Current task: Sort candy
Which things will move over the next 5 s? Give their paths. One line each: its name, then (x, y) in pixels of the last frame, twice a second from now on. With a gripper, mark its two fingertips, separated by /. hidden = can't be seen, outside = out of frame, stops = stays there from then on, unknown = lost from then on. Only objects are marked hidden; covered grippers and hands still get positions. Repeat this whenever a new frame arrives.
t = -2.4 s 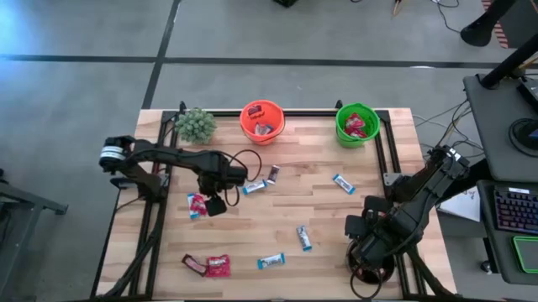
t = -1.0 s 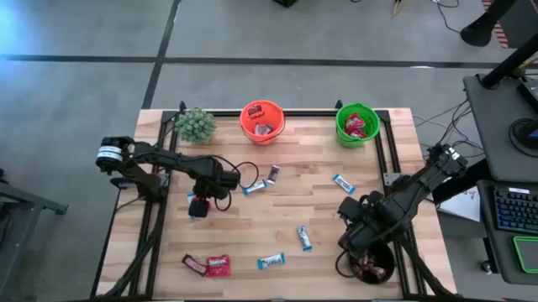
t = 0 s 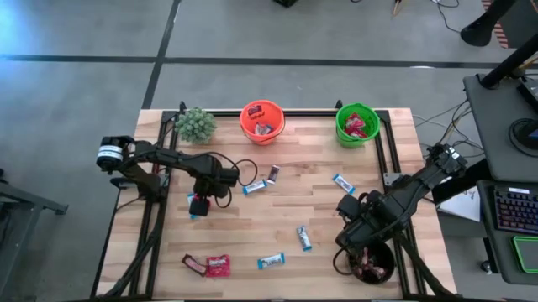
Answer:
red candy packet: (200, 204) hidden hidden hidden (226, 178) (241, 164) (250, 151) (255, 143) (256, 139) (261, 133) (261, 133)
robot's left gripper: (204, 195)/(201, 206) (201, 197)/(199, 207) (202, 202)/(202, 203) (202, 196)/(202, 196) (224, 178)/(224, 178) (244, 160)/(244, 160) (255, 146)/(255, 146) (258, 141)/(258, 141) (258, 137)/(258, 137) (263, 137)/(263, 137) (264, 137)/(264, 137)
robot's right gripper: (351, 229)/(356, 221) (352, 230)/(357, 222) (352, 230)/(357, 222) (338, 230)/(342, 223) (317, 196)/(322, 190) (291, 170)/(299, 162) (265, 144)/(272, 136) (262, 141)/(269, 133) (263, 140)/(270, 132) (262, 140)/(268, 131) (262, 136)/(265, 133)

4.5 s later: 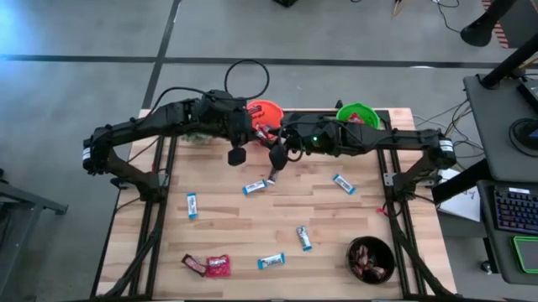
red candy packet: (261, 133) (261, 133) (261, 131) hidden hidden hidden hidden (357, 120) (357, 122) stops
robot's left gripper: (263, 137)/(263, 137) (264, 137)/(264, 137) (264, 137)/(264, 137) (261, 123)/(261, 130) (257, 118)/(258, 128) (255, 119)/(256, 129) (249, 117)/(251, 127) stops
robot's right gripper: (262, 140)/(268, 131) (262, 136)/(265, 133) (264, 135)/(264, 135) (273, 128)/(273, 128) (299, 125)/(299, 125) (327, 118)/(327, 117) (352, 110)/(353, 110) (356, 110)/(356, 109) (356, 108)/(356, 108) (353, 115)/(353, 115) (357, 118)/(361, 115)

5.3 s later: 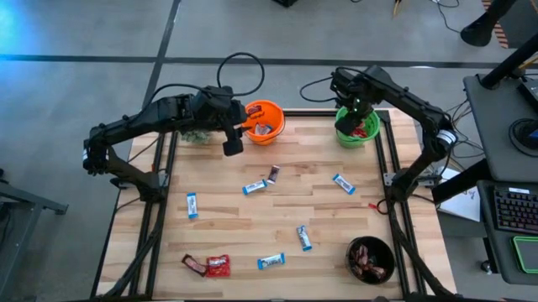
robot's left gripper: (250, 117)/(251, 126) (254, 112)/(256, 122) (240, 125)/(242, 134) (226, 131)/(228, 143) (222, 149)/(222, 160) (222, 149)/(221, 161) (216, 150)/(215, 161) (215, 149)/(214, 161) (213, 149)/(212, 161) stops
robot's right gripper: (354, 124)/(357, 120) (347, 128)/(350, 125) (332, 142)/(333, 138) (317, 157)/(318, 153) (307, 172)/(310, 168) (305, 211)/(307, 206) (300, 225)/(302, 220) (298, 229)/(300, 224) (295, 228)/(302, 220) (303, 235)/(312, 229) (303, 239)/(311, 233)

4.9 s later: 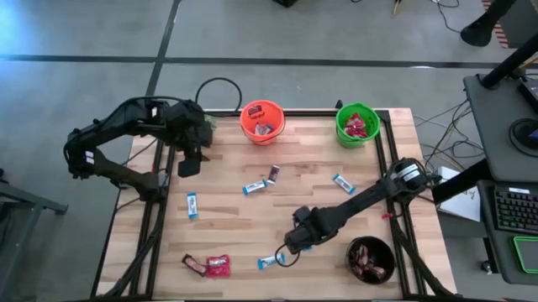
blue and white candy bar: (304, 238) (304, 238) (307, 238) hidden hidden (273, 148) (267, 123) (264, 107) (262, 110) (262, 122) (263, 125)
robot's left gripper: (209, 148)/(209, 159) (209, 148)/(209, 159) (210, 148)/(210, 159) (210, 148)/(210, 159) (210, 148)/(210, 159) (210, 148)/(210, 159) (211, 147)/(212, 158) (213, 146)/(214, 157) (214, 146)/(214, 157) (215, 143)/(217, 154) (209, 160)/(209, 171)
robot's right gripper: (301, 239)/(310, 234) (300, 241)/(308, 236) (306, 238)/(306, 238) (298, 237)/(298, 236) (282, 207)/(282, 207) (274, 161)/(274, 161) (268, 128)/(268, 128) (262, 107)/(263, 107) (258, 106)/(261, 104) (258, 103)/(262, 99) (270, 91)/(274, 85)

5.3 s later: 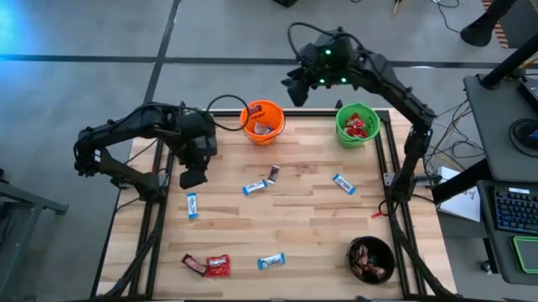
brown candy packet: (194, 265) (194, 265) (194, 265) (194, 265) (194, 265) (194, 265) (194, 265) (194, 266) (194, 266) (197, 256) (214, 218)
robot's left gripper: (206, 170)/(206, 181) (199, 190)/(195, 203) (189, 223)/(184, 236) (187, 242)/(182, 255) (195, 252)/(189, 264) (196, 254)/(190, 266) (194, 257)/(188, 269) (192, 257)/(187, 267) (187, 264)/(186, 265) (182, 254)/(182, 255) (207, 216)/(207, 217)
robot's right gripper: (283, 82)/(288, 76) (305, 88)/(311, 82) (306, 91)/(312, 86) (302, 96)/(308, 92) (301, 99)/(307, 94) (301, 102)/(306, 98) (301, 107)/(307, 102) (301, 107)/(307, 102) (302, 107)/(307, 102) (303, 109)/(307, 105) (301, 113)/(305, 109)

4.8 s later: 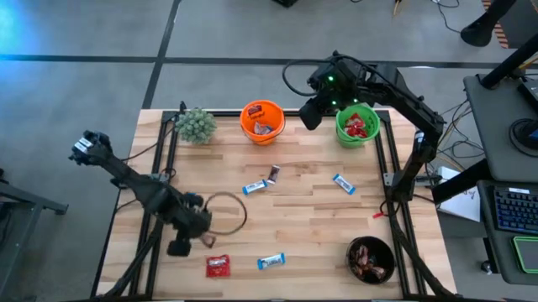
brown candy packet: (205, 239) (228, 186) (235, 145) (245, 131) (256, 131) (256, 130) (257, 129) (263, 133) (268, 136) hidden hidden
robot's left gripper: (196, 237)/(196, 237) (222, 185)/(222, 185) (229, 144)/(229, 145) (239, 129)/(239, 129) (249, 130)/(249, 131) (252, 129)/(252, 130) (252, 129)/(252, 130) (250, 126)/(252, 134) (242, 127)/(245, 139) (241, 128)/(243, 139) (238, 131)/(240, 141)
robot's right gripper: (302, 110)/(307, 106) (289, 113)/(293, 108) (281, 121)/(286, 112) (264, 132)/(268, 124) (257, 136)/(260, 126) (253, 137)/(257, 129) (255, 134)/(255, 132) (255, 135)/(256, 133) (275, 143)/(276, 141) (304, 165)/(305, 164) (333, 199)/(334, 198)

